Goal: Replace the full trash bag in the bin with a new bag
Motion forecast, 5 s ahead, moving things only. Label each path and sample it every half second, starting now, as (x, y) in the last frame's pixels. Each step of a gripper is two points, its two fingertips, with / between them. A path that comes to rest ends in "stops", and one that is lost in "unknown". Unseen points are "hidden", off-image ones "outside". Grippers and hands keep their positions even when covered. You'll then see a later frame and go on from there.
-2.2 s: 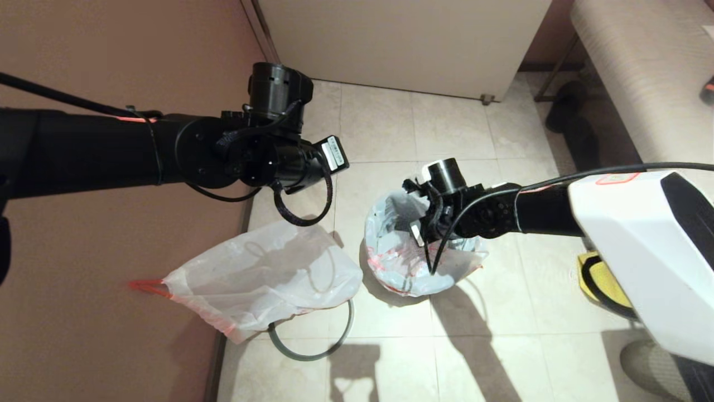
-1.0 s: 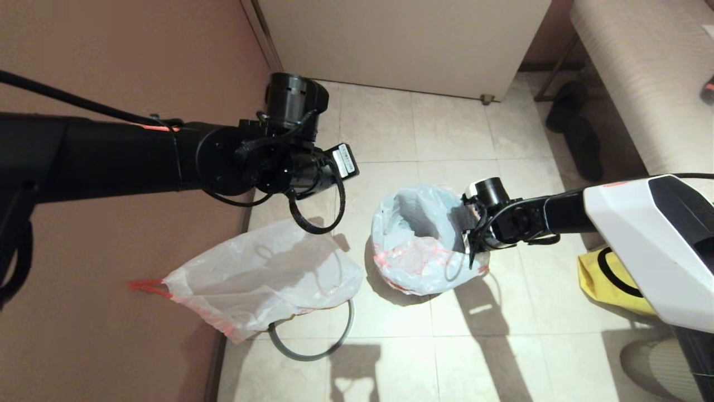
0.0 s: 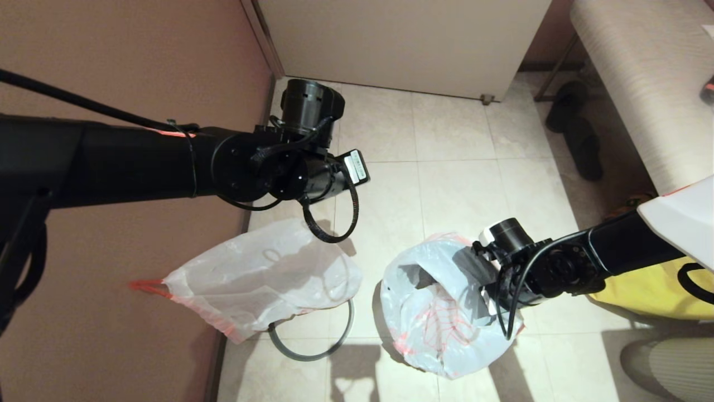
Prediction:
trash bin lined with pale blue bag: (450, 305) (454, 287) (468, 302) (476, 311) (476, 310) (473, 298) stops
robot's left gripper: (349, 179)/(349, 179) (352, 183)/(353, 183) (355, 185)/(356, 185) (355, 185)/(356, 185) (354, 185)/(355, 185) (355, 186)/(355, 185) (357, 189)/(357, 189) (360, 191)/(361, 191) (367, 194)/(368, 193) (366, 204)/(367, 204) (320, 213)/(321, 213)
robot's right gripper: (491, 300)/(507, 295) (482, 305)/(518, 295) (498, 317)/(543, 303) (498, 301)/(522, 292) (479, 296)/(480, 295) (466, 291)/(467, 291) (463, 295)/(463, 294) (471, 307)/(471, 307) (481, 300)/(482, 300) (508, 275)/(508, 275) (592, 256)/(593, 256)

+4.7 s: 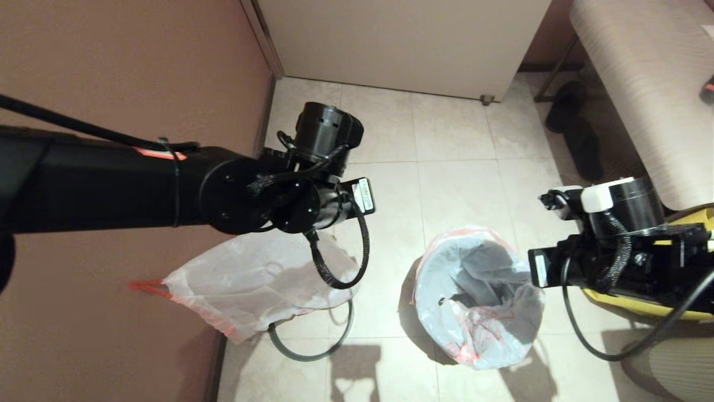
robot's left gripper: (349, 204)/(350, 204) (292, 238)/(293, 238) (187, 237)/(188, 237) (24, 250)/(26, 249) outside outside outside outside (93, 266)/(94, 266) (247, 272)/(248, 272) (299, 289)/(299, 289)
robot's right gripper: (534, 257)/(535, 257) (653, 270)/(655, 269) outside (603, 264)/(603, 264) outside outside outside stops

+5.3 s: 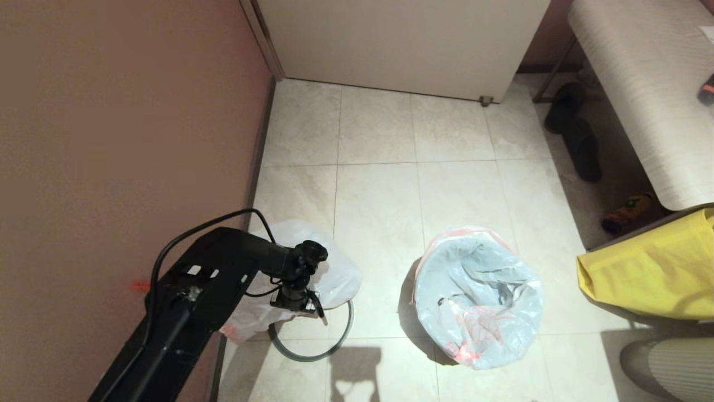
white trash bag with red drawstring: (266, 278) (267, 262) (266, 239) (268, 234) (268, 235) (274, 235) (283, 233) stops
gray bin rim ring: (310, 319) (309, 311) (307, 299) stops
robot's left gripper: (294, 309)/(295, 309) (299, 289)/(299, 289) (285, 219)/(286, 219) (286, 228)/(286, 228) (294, 260)/(294, 260) (312, 255)/(313, 255) (291, 226)/(292, 226) (292, 247)/(293, 247) (278, 289)/(278, 289) (265, 298)/(271, 298) (247, 294)/(272, 295)

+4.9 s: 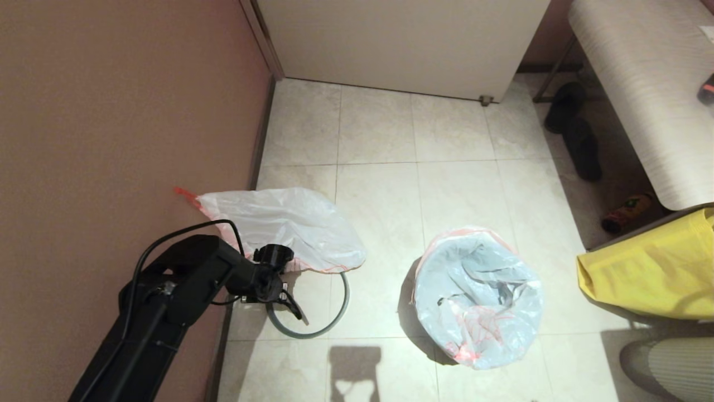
white trash bag with red drawstring: (281, 231) (281, 231) (282, 232) (282, 232) (282, 232) (282, 232) (282, 232) (284, 232) (289, 229) (294, 229) (295, 232)
gray bin rim ring: (307, 299) (307, 299) (307, 299) (307, 299) (307, 299) (307, 299) (307, 299) (310, 298) (325, 294) (343, 290) (353, 288)
robot's left gripper: (250, 296)/(271, 296) (246, 300)/(276, 302) (256, 309)/(288, 311) (273, 317)/(306, 318) (265, 303)/(300, 300) (227, 290)/(264, 283) (222, 301)/(258, 298) (226, 308)/(261, 307) (244, 302)/(277, 301) (270, 290)/(304, 289) (278, 291)/(313, 290)

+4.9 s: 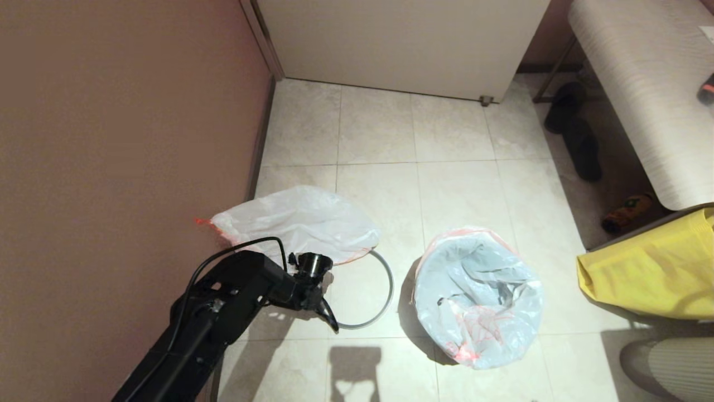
robot's left gripper: (276, 291)/(310, 291) (298, 282)/(333, 281) (298, 293)/(330, 292) (285, 289)/(320, 287) (279, 290)/(317, 287) (293, 294)/(330, 293) (297, 310)/(332, 311) (296, 316)/(330, 318) (311, 297)/(325, 299) (314, 295)/(315, 295) (313, 296)/(314, 296)

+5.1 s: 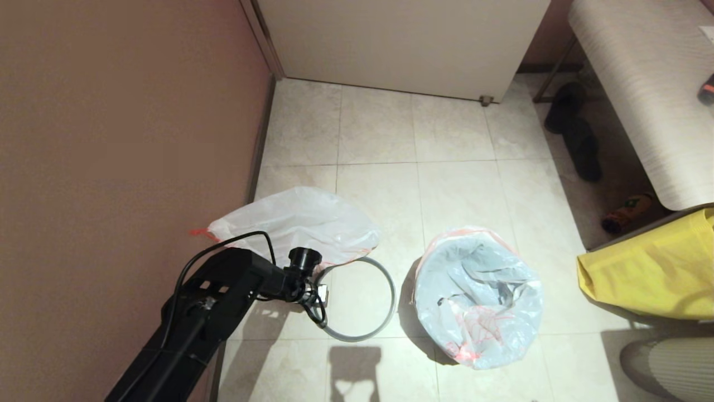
gray bin rim ring: (353, 298) (348, 298) (340, 290) (332, 281) (324, 272) (364, 262) (440, 257) (478, 268) (483, 289) (485, 300) (483, 298)
robot's left gripper: (313, 296)/(314, 296) (308, 295)/(309, 295) (291, 297)/(292, 297) (281, 283)/(283, 283) (260, 271)/(262, 271) (276, 257)/(279, 257) (361, 243)/(363, 243) (431, 255)/(434, 255) (433, 290)/(435, 290) (424, 284)/(425, 285) (419, 283)/(421, 284)

